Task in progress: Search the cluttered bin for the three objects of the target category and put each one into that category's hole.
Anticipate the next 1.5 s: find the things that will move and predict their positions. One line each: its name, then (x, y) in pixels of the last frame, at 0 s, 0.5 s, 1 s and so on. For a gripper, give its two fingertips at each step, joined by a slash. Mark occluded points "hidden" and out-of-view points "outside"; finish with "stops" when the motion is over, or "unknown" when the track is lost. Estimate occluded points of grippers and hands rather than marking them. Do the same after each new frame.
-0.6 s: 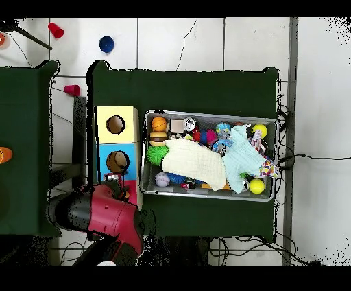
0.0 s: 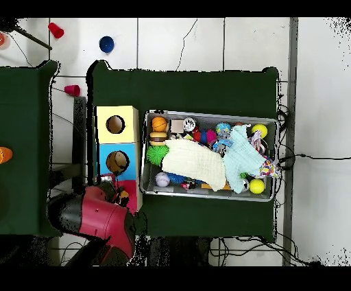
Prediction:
robot gripper: (118, 190)/(116, 204) (113, 192)/(110, 206) stops

